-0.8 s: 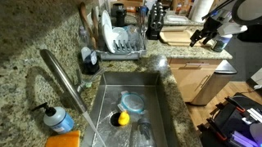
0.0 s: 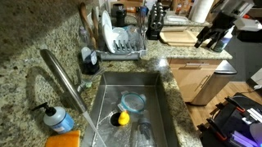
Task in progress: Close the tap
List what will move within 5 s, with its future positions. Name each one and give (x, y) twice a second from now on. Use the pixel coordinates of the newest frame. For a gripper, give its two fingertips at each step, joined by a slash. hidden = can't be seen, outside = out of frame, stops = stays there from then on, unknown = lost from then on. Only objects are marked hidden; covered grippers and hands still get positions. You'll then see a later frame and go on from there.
black two-finger robot gripper: (196, 47)/(208, 47) (184, 65)/(192, 66) (173, 84)/(175, 86) (155, 80)/(157, 82) (139, 79)/(140, 81) (125, 80)/(126, 82) (111, 82)/(112, 84) (97, 81)/(98, 83) (91, 79)/(92, 81) (88, 71)/(89, 73) (84, 69)/(85, 71)

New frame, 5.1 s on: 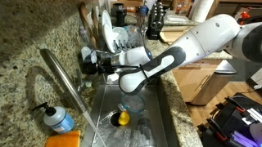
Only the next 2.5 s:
black two-finger robot gripper: (83, 69)/(83, 71) (72, 64)/(73, 66) (74, 62)/(74, 65) (75, 66)/(76, 68) (77, 69)/(77, 72) (78, 73)/(79, 75)

